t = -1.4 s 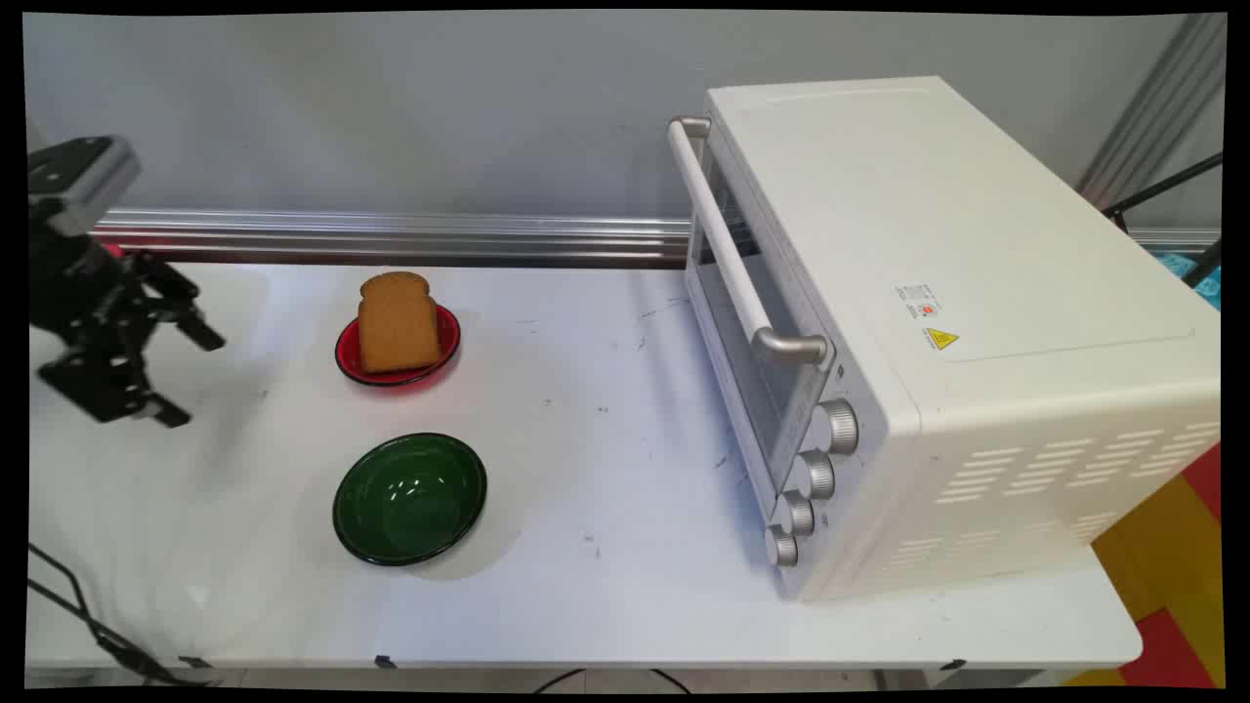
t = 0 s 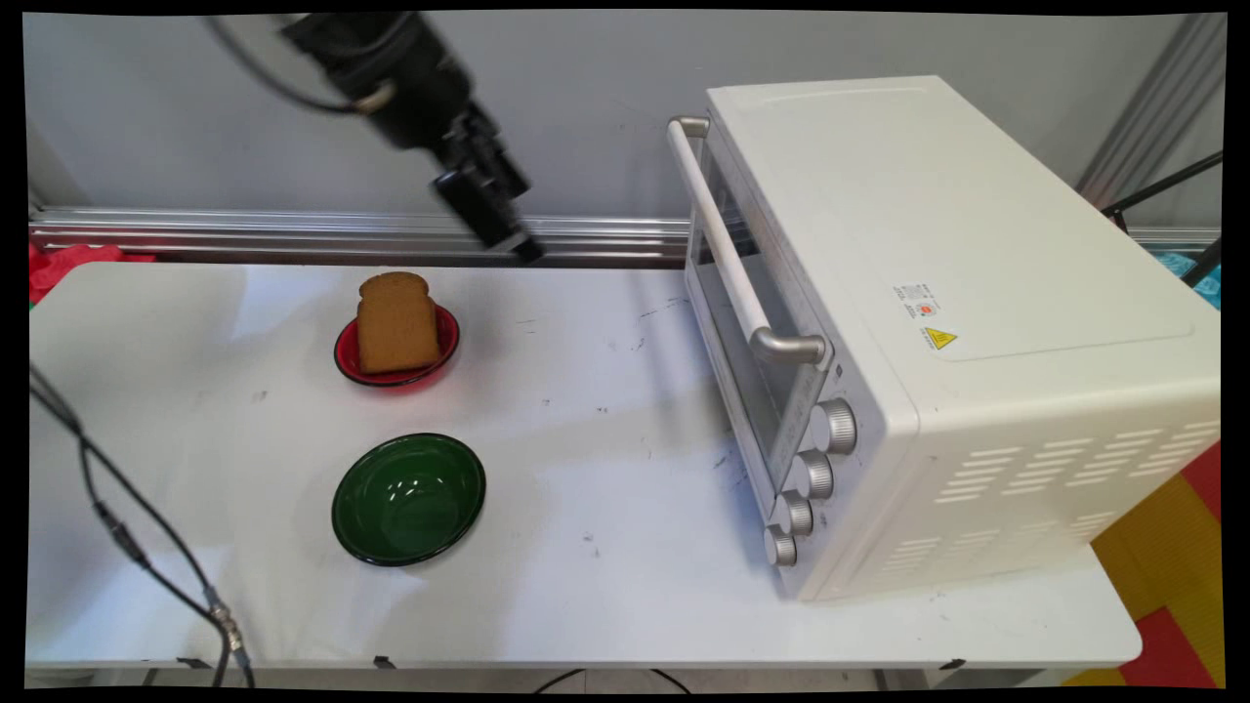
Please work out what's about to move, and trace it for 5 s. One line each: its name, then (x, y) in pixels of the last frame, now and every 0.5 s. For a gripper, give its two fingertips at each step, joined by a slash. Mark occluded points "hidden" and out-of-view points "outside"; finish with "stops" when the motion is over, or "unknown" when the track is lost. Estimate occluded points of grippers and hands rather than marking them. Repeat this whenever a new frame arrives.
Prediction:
oven door with handle: (746, 311) (746, 311) (746, 311) (746, 311) (746, 311) (746, 311) (746, 311) (735, 312) (710, 318) (687, 325) (665, 334)
black robot gripper: (527, 219)/(535, 256) (620, 189)/(627, 206) (675, 175)/(685, 181) (692, 171)/(708, 172) (702, 180)/(724, 181) (717, 198)/(740, 202) (715, 216)/(740, 220) (700, 237)/(728, 248) (658, 252)/(686, 262) (616, 272)/(644, 284) (574, 287)/(606, 300)

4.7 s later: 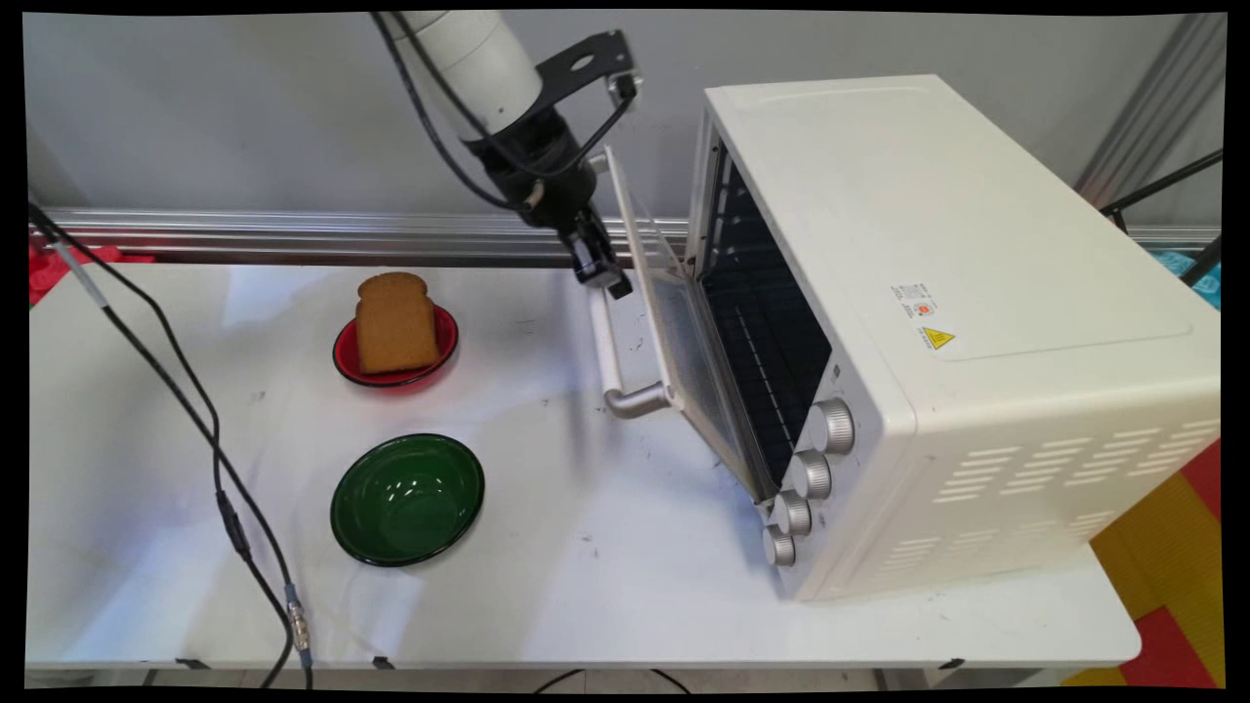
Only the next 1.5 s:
oven door with handle: (676, 328) (656, 339) (645, 348) (635, 357)
black robot gripper: (596, 281)/(625, 295) (555, 292)/(590, 304) (536, 315)/(574, 322) (519, 338)/(560, 340)

